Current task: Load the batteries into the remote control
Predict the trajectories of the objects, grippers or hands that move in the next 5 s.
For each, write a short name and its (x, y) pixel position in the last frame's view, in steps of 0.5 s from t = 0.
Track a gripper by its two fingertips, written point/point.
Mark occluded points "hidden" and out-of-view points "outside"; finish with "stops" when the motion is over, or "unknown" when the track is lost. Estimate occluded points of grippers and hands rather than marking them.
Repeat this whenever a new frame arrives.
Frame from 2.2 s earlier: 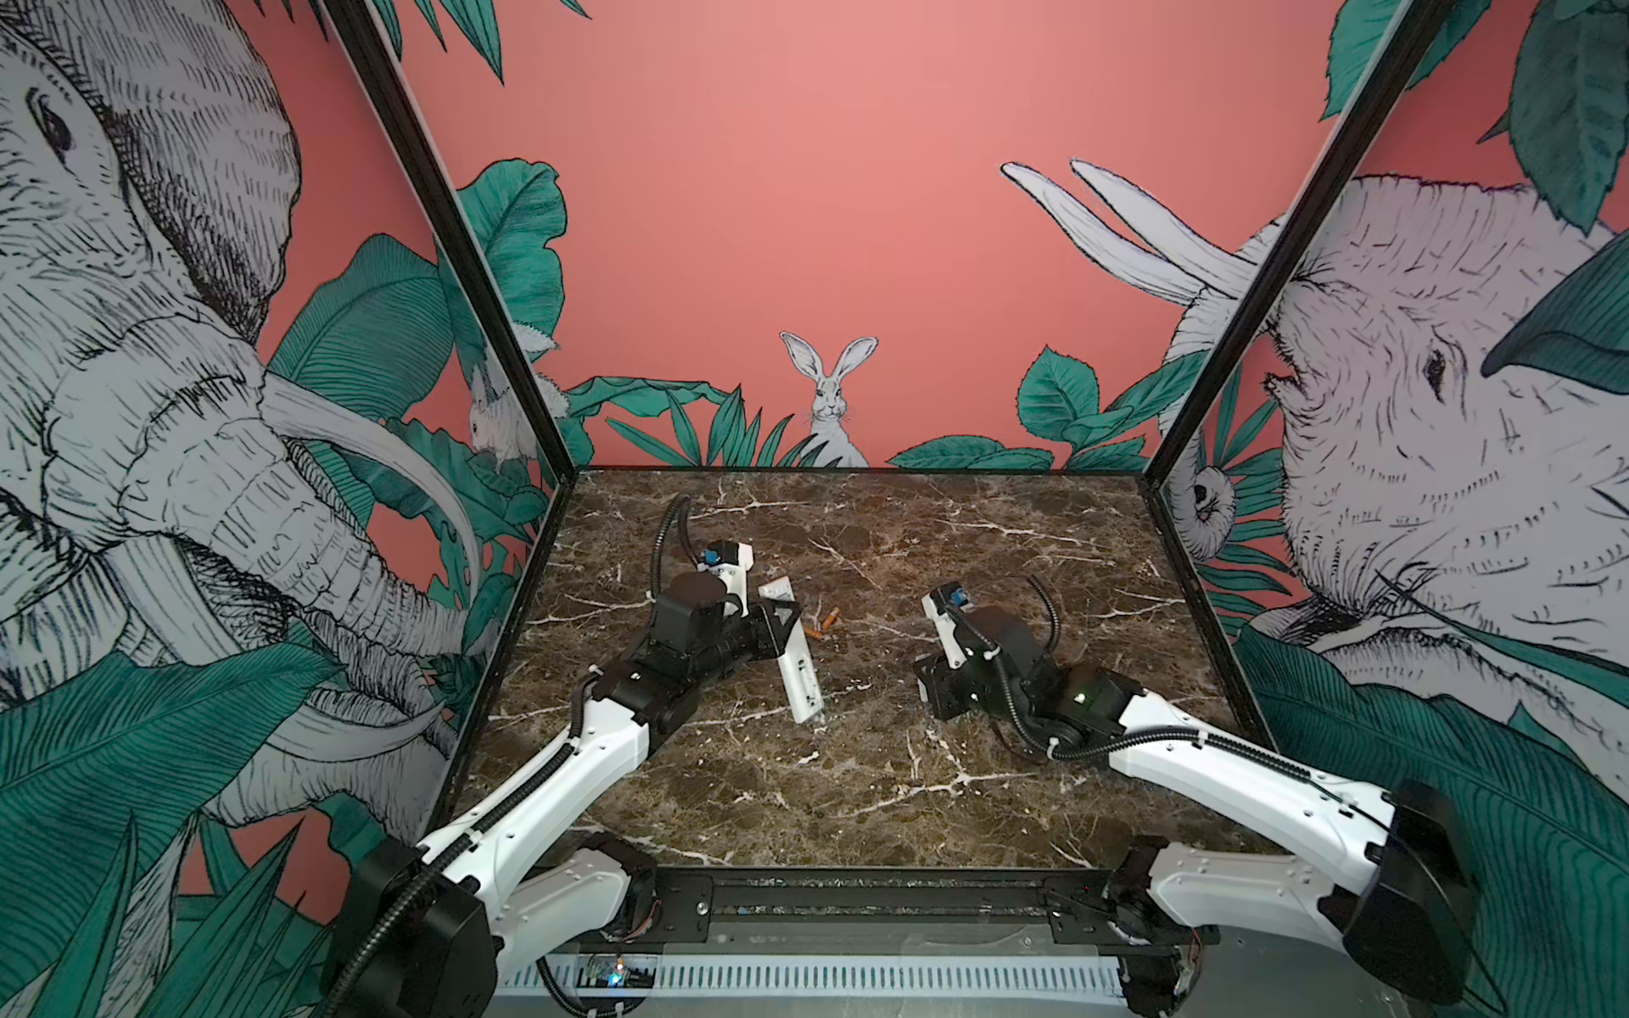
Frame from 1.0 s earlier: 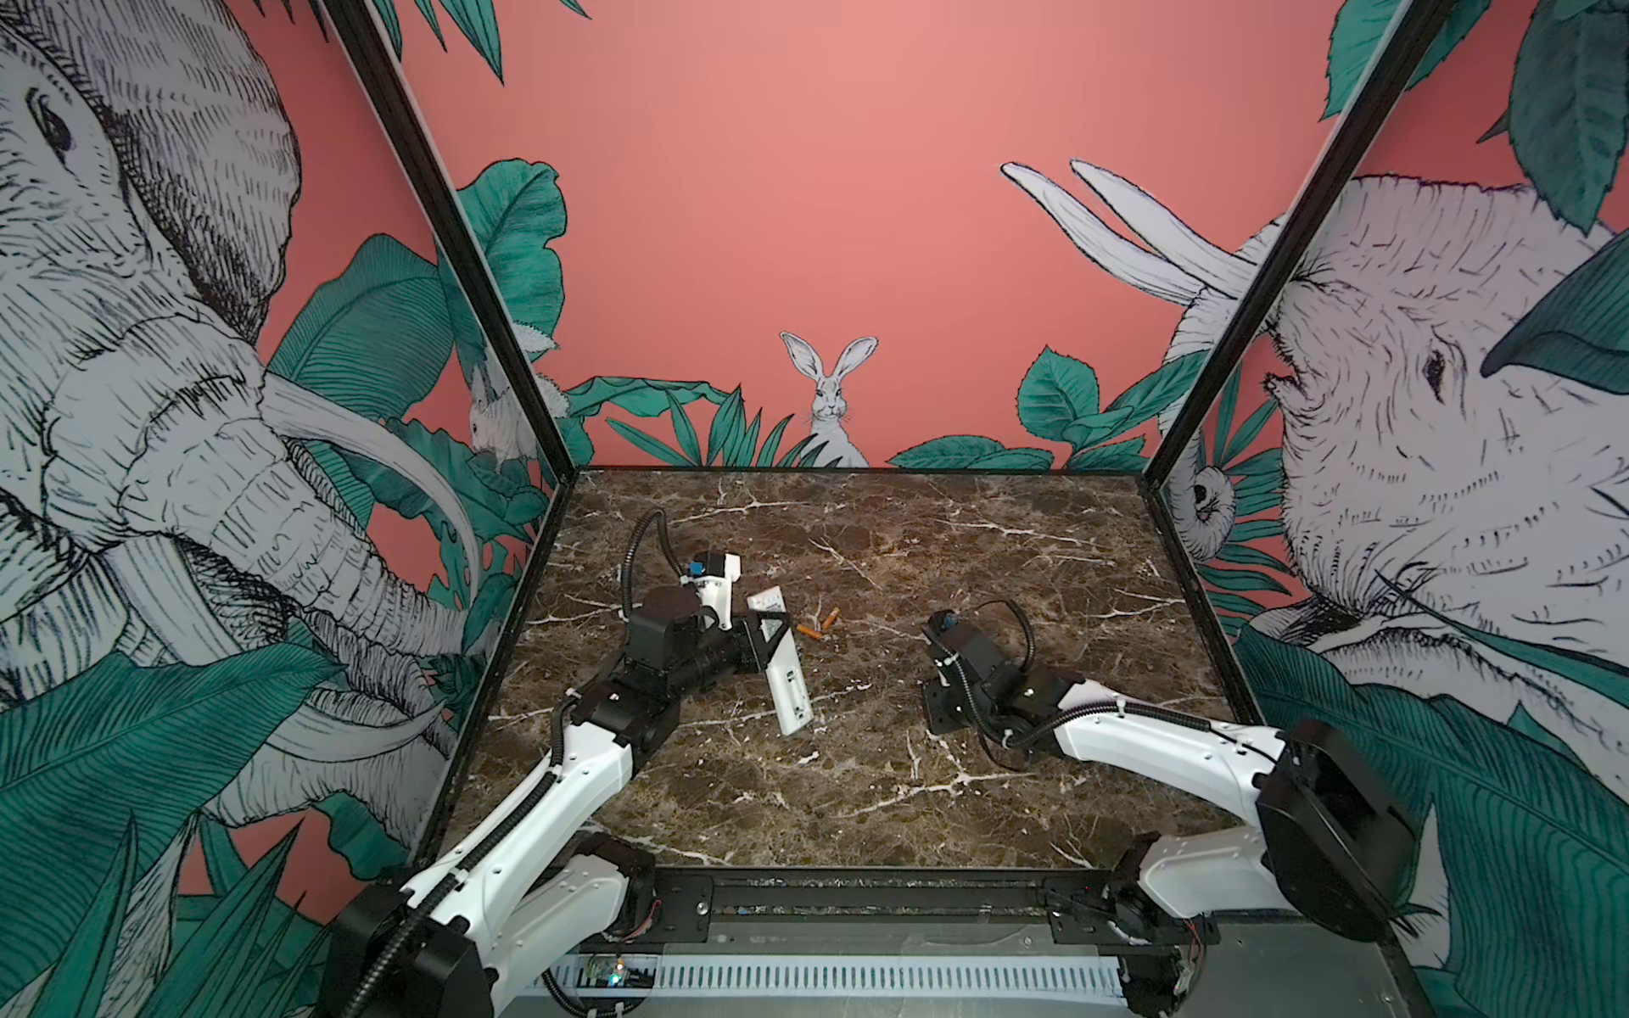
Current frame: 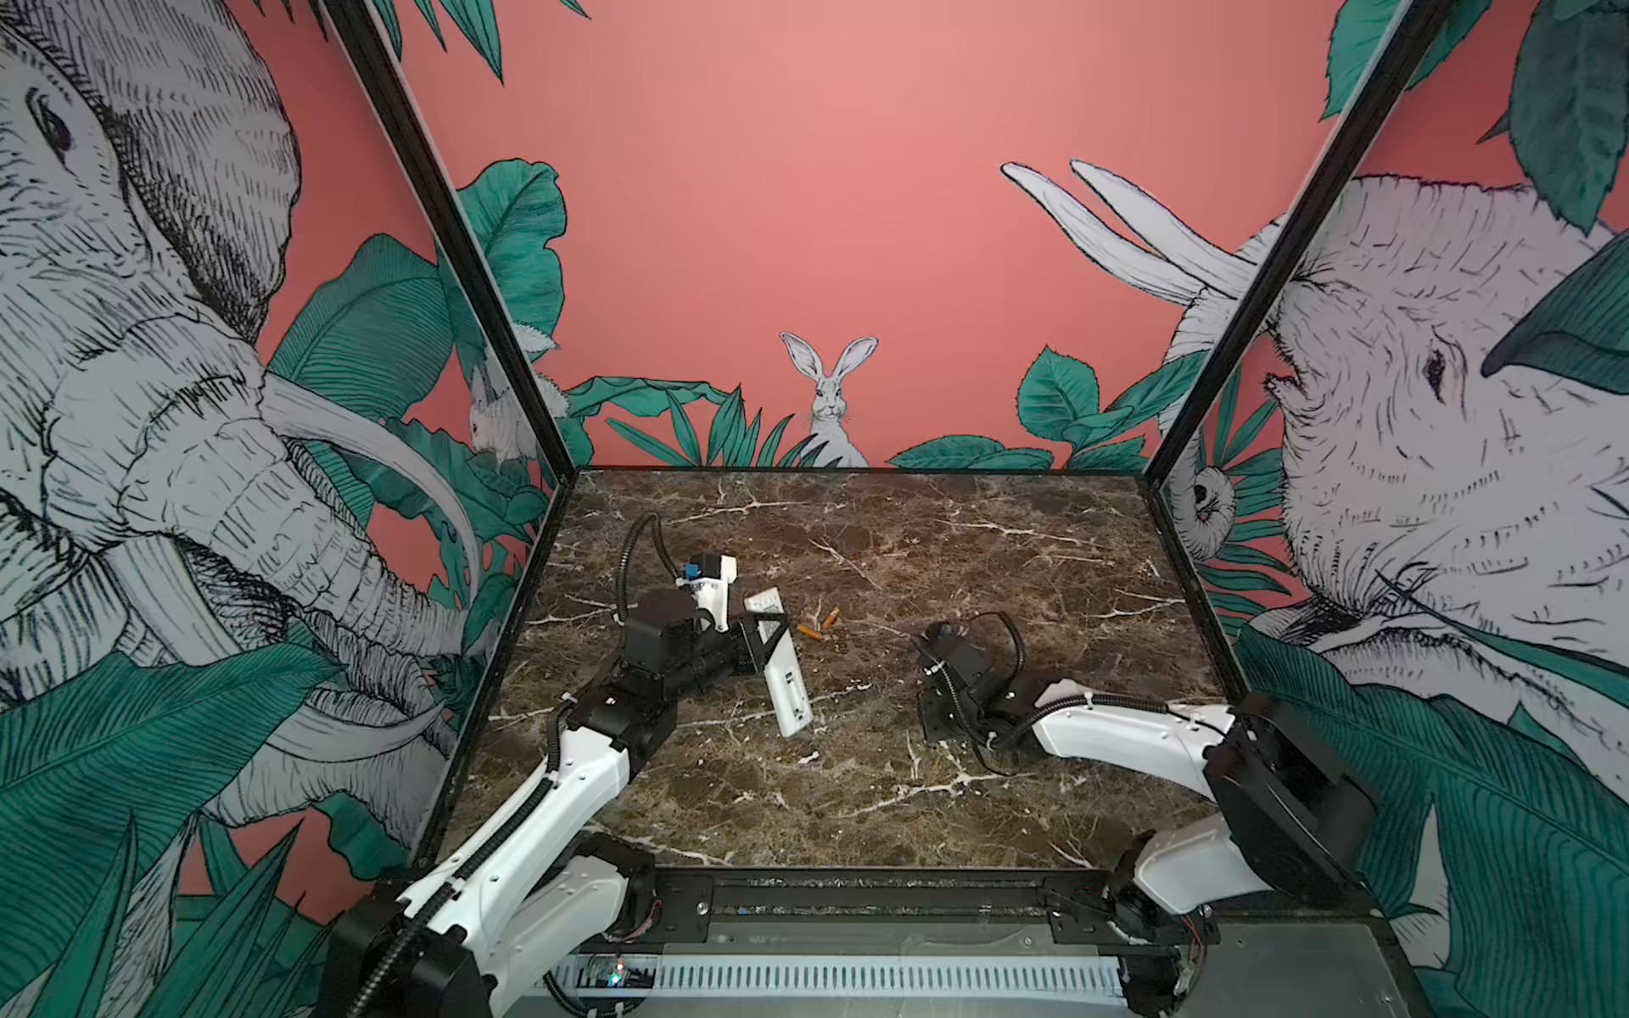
white remote control: (779, 664) (779, 664) (771, 659) (759, 653) (746, 649) (736, 649) (725, 652) stops
left gripper: (786, 618)/(776, 631) (786, 618)/(776, 631) (779, 616)/(769, 629) (763, 610)/(753, 623) (749, 606)/(741, 619) (738, 609)/(730, 621) (723, 611)/(715, 624) stops
right gripper: (921, 720)/(939, 715) (919, 723)/(944, 718) (911, 682)/(934, 672) (872, 651)/(892, 638) (834, 637)/(851, 624) (806, 631)/(822, 616) (792, 632)/(812, 616) (798, 636)/(814, 621) (802, 637)/(814, 625) (809, 650)/(818, 640) (831, 708)/(835, 697)

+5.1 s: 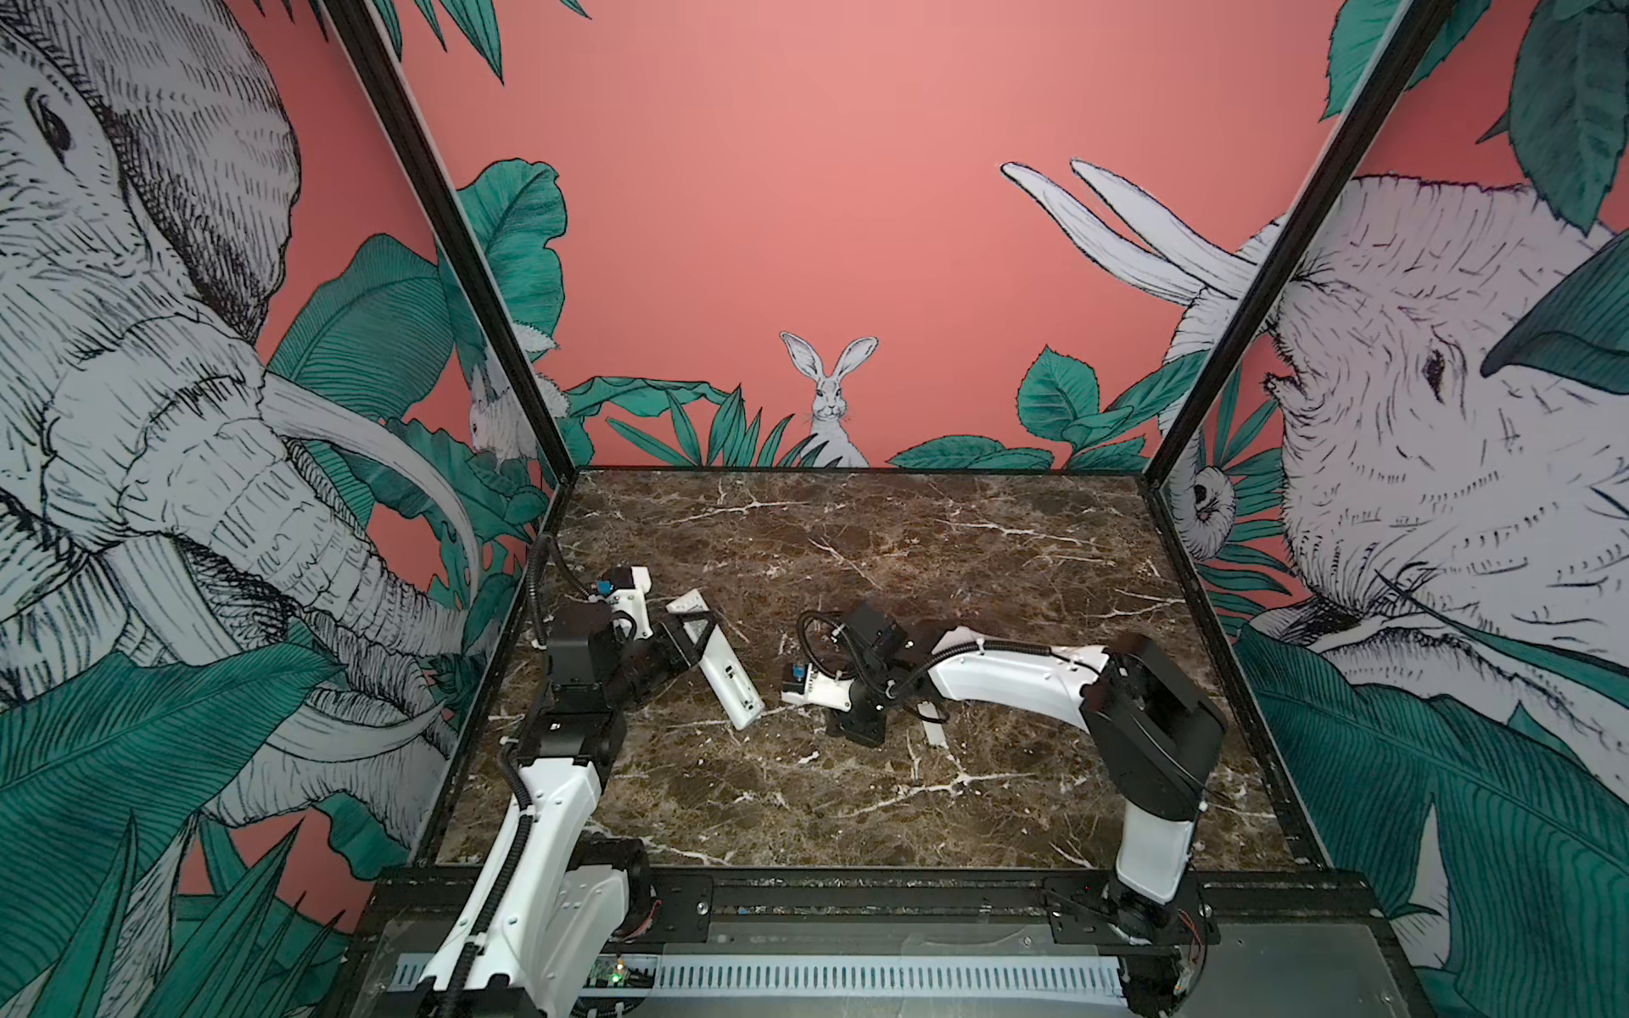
white remote control: (715, 659) (713, 665) (713, 668) (707, 671) (698, 676) (697, 679) stops
left gripper: (715, 616)/(708, 629) (713, 622)/(705, 635) (713, 625)/(705, 637) (710, 628)/(700, 641) (701, 635)/(689, 646) (704, 639)/(688, 649) (708, 642)/(690, 652) stops
right gripper: (837, 723)/(840, 713) (853, 752)/(855, 741) (856, 762)/(859, 748) (860, 748)/(868, 729) (857, 735)/(874, 715) (855, 752)/(873, 734) (856, 764)/(873, 749) stops

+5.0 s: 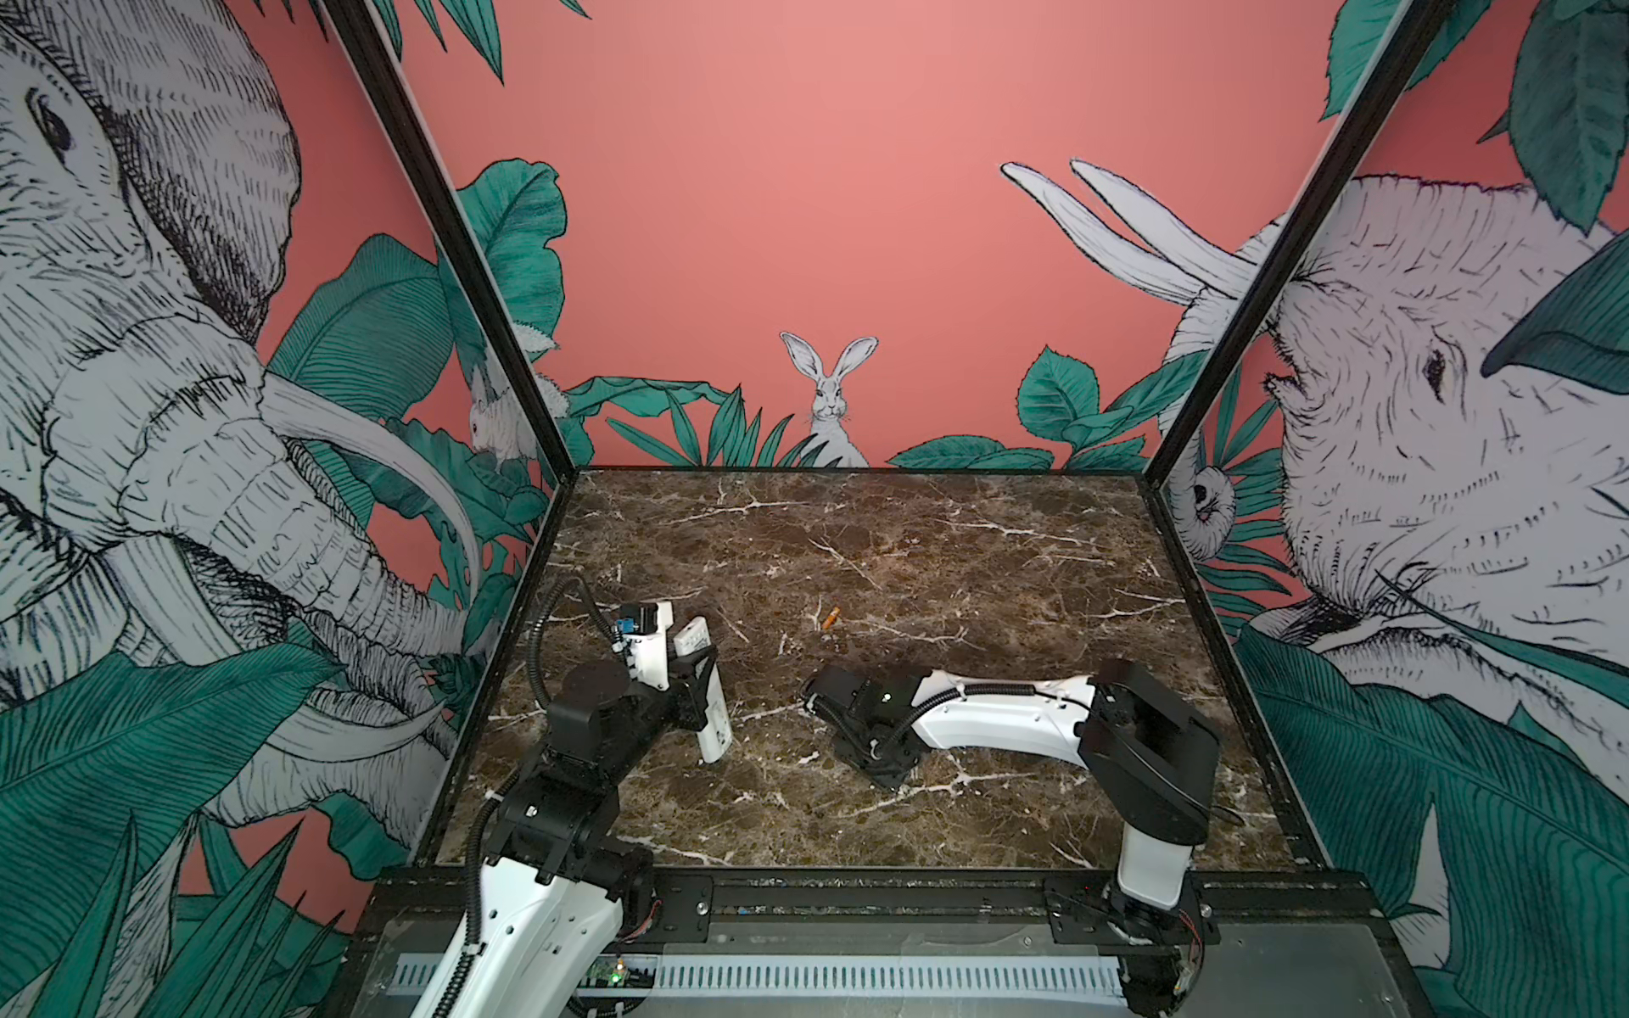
white remote control: (703, 690) (708, 692) (724, 701) (743, 710) (746, 710) (747, 713) (749, 714) (750, 713) (751, 711) (757, 702) (767, 688)
left gripper: (715, 649)/(695, 659) (720, 652)/(700, 662) (737, 661)/(720, 671) (756, 669)/(743, 680) (758, 669)/(746, 680) (760, 671)/(747, 681) (762, 671)/(749, 681) (763, 670)/(750, 680) (764, 668)/(751, 678) (770, 659)/(757, 671) (777, 644)/(765, 657)
right gripper: (858, 766)/(871, 753) (858, 766)/(871, 753) (866, 764)/(880, 753) (878, 761)/(893, 753) (881, 761)/(896, 753) (879, 759)/(894, 752) (877, 758)/(892, 750) (876, 757)/(890, 749) (877, 754)/(888, 748) (890, 725)/(901, 718) (861, 681)/(869, 673)

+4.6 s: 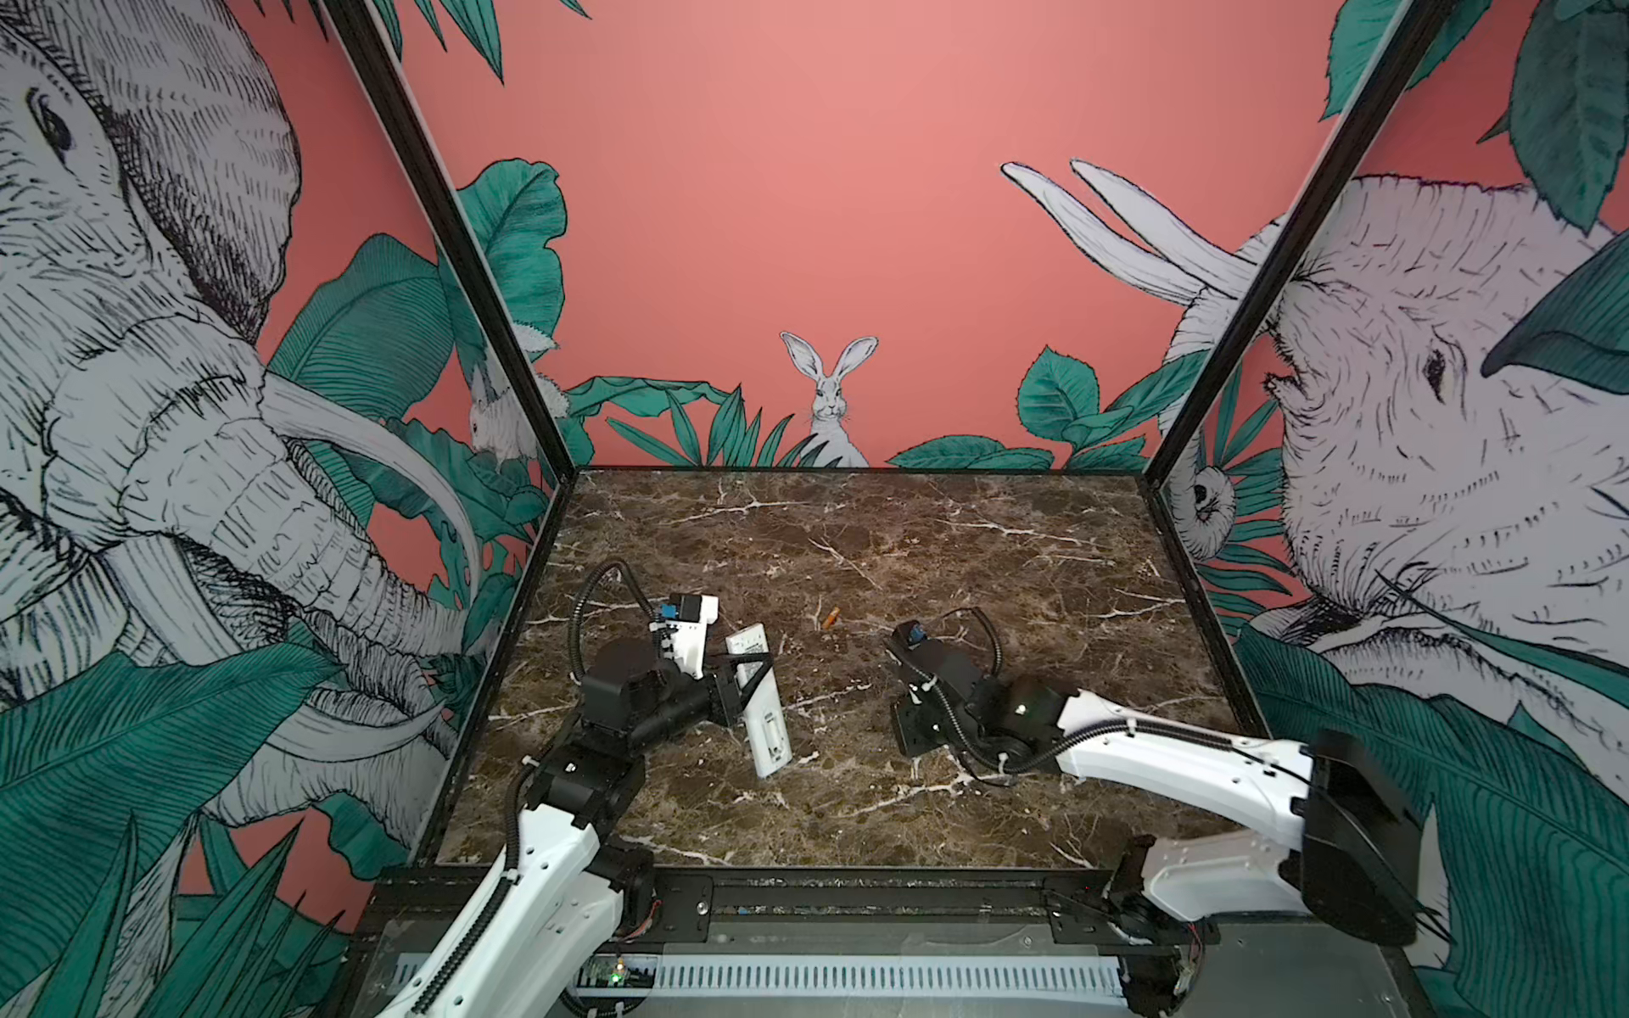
white remote control: (758, 700) (769, 685) (775, 672) (781, 659) (785, 653) stops
orange battery: hidden (863, 687) (844, 686) (825, 685) (814, 685) stops
left gripper: (771, 657)/(758, 669) (779, 641)/(766, 654) (783, 628)/(770, 640) (787, 614)/(775, 626) (789, 607)/(776, 619) stops
right gripper: (893, 718)/(904, 710) (853, 672)/(860, 664) (833, 672)/(840, 664) (812, 672)/(820, 664) (801, 671)/(809, 663) (795, 670)/(803, 662) (793, 668)/(800, 660) (792, 667)/(799, 659) (791, 673)/(800, 658) (789, 689)/(806, 657) (798, 692)/(820, 655)

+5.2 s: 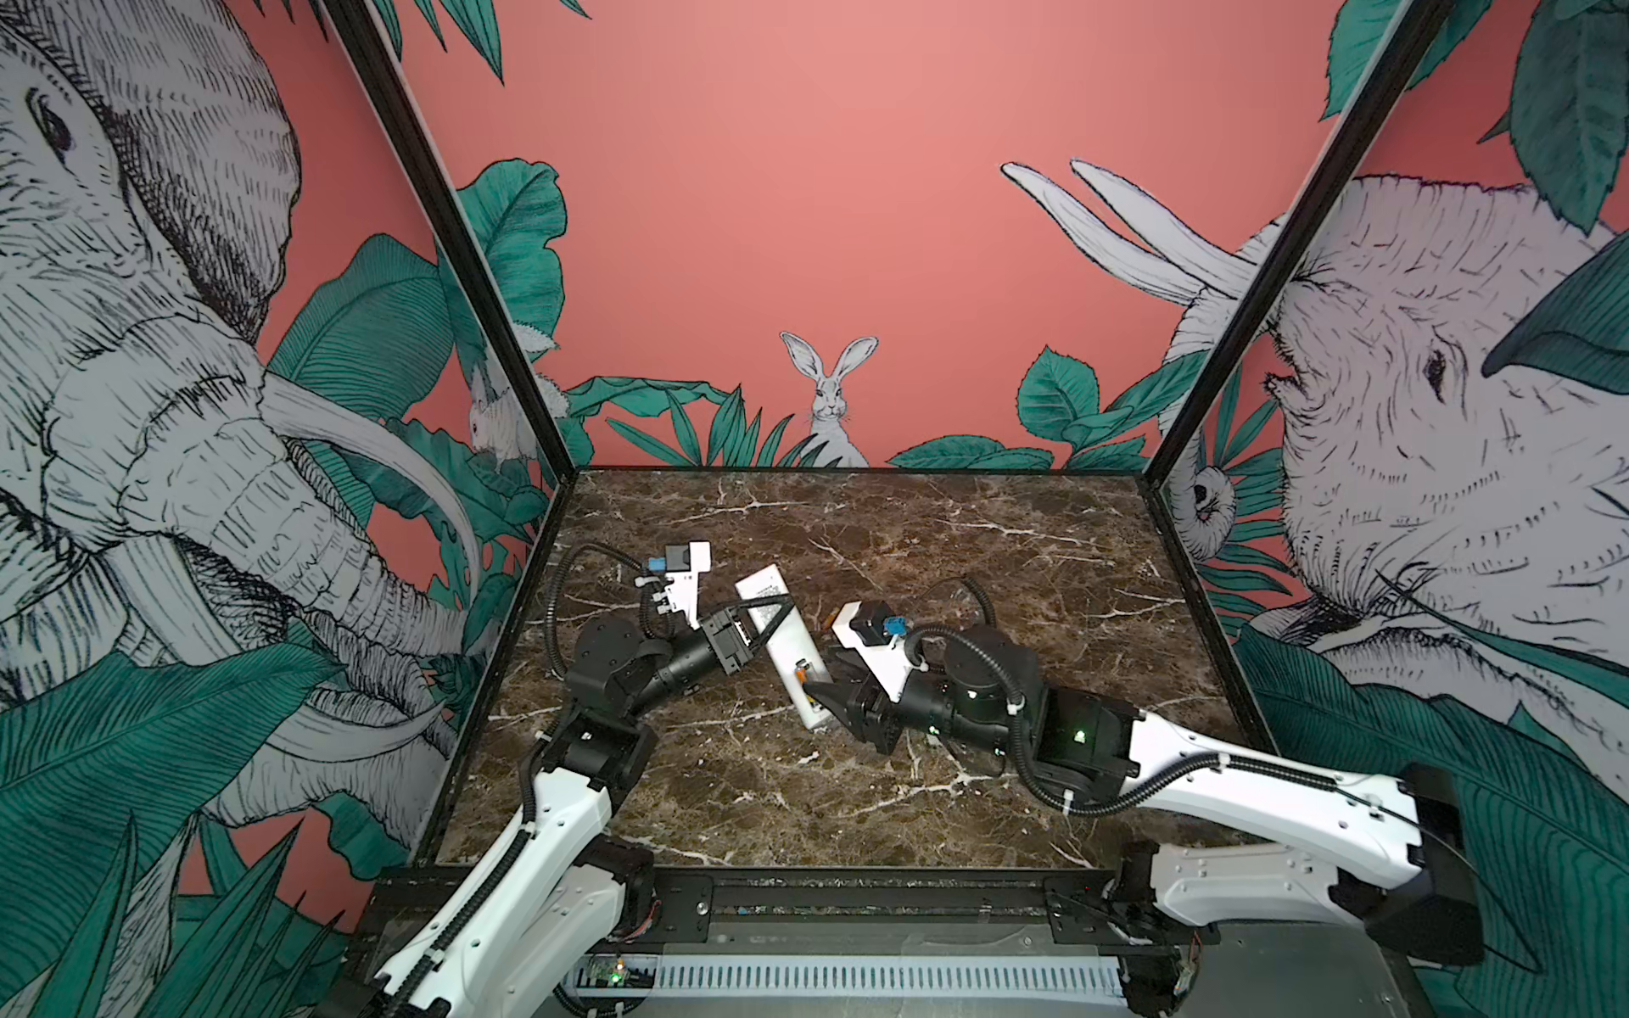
white remote control: (786, 646) (790, 656) (794, 663) (797, 667) (797, 667) (796, 668) (794, 672) (794, 672) (792, 669) (783, 661) (759, 665)
orange battery: (804, 680) (806, 694) (808, 707) (809, 715) (809, 715) (808, 717) (804, 720) (804, 720) hidden (797, 697) (774, 699)
left gripper: (792, 601)/(779, 613) (796, 607)/(784, 620) (801, 614)/(789, 627) (804, 618)/(792, 631) (804, 618)/(792, 631) (804, 619)/(792, 632) (804, 621)/(792, 634) (804, 621)/(792, 634) (802, 618)/(789, 631) (791, 614)/(778, 627) (761, 619)/(750, 632)
right gripper: (804, 690)/(827, 654) (812, 699)/(830, 663) (817, 709)/(830, 672) (818, 714)/(827, 678) (813, 713)/(821, 680) (810, 714)/(817, 682) (804, 718)/(812, 690) (802, 718)/(809, 690) (802, 718)/(809, 690) (806, 707)/(816, 679) (850, 650)/(868, 630)

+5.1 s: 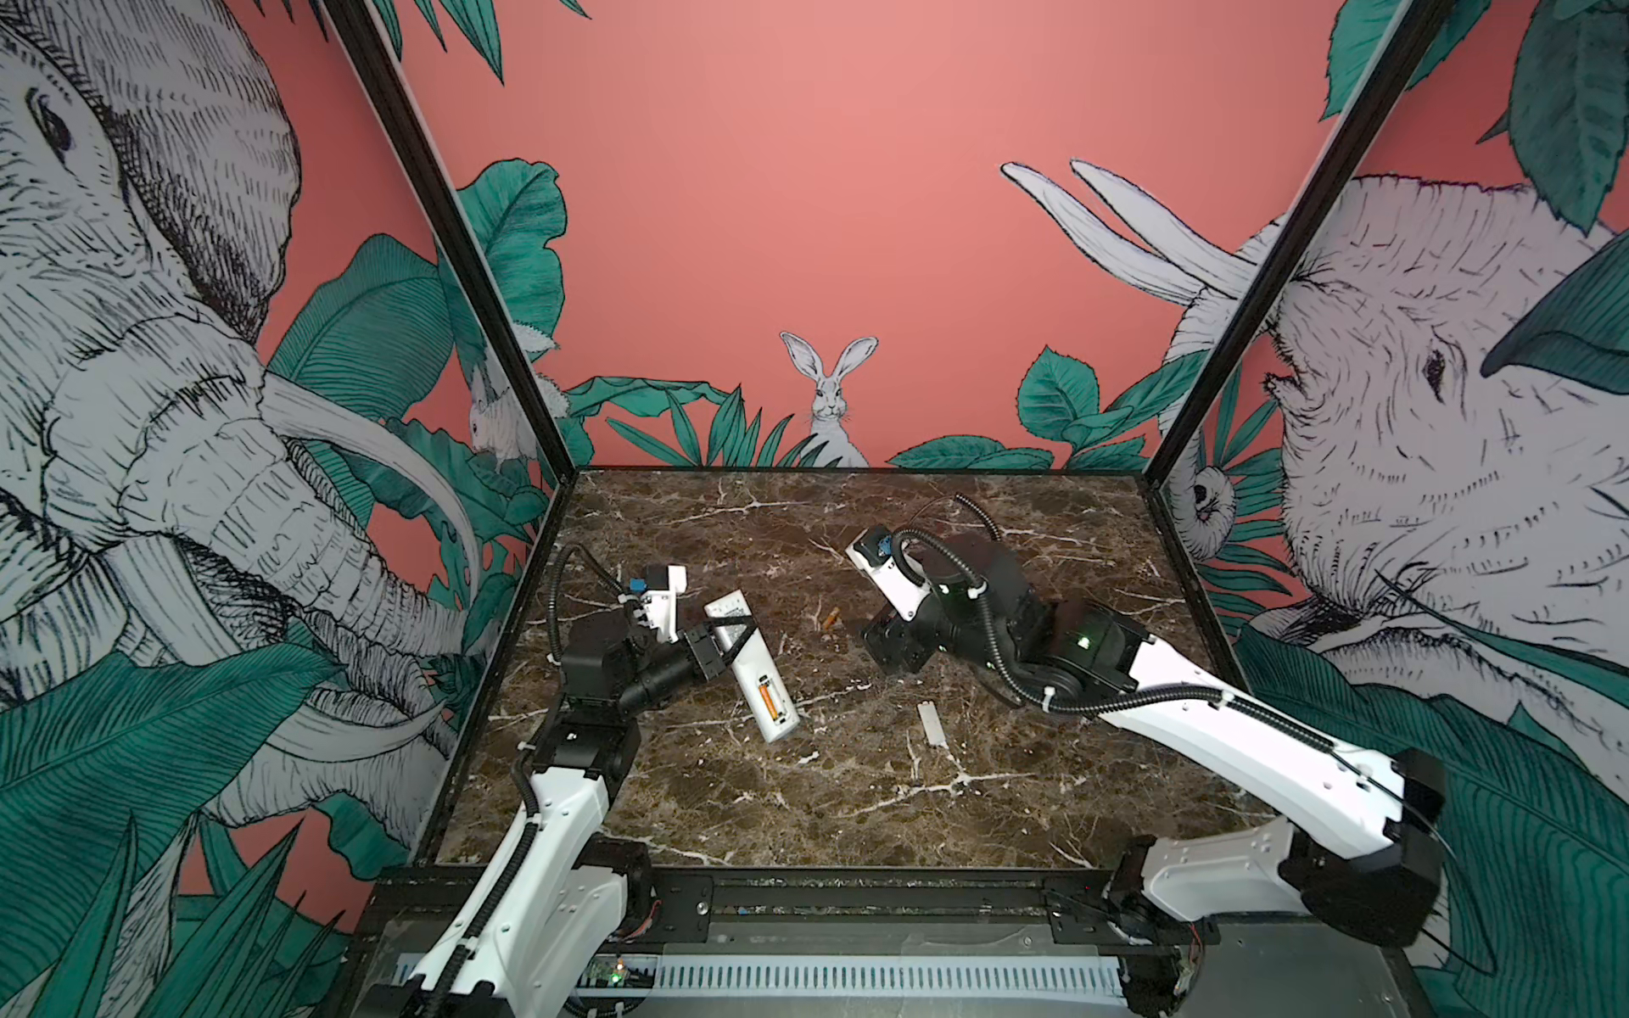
right gripper: (860, 636)/(881, 618) (841, 620)/(864, 605) (817, 625)/(843, 612) (801, 630)/(830, 617) (799, 633)/(830, 620) (804, 631)/(832, 619) (810, 631)/(832, 618) (816, 630)/(832, 620) (824, 634)/(835, 626) (832, 648)/(842, 641) (837, 659)/(848, 652)

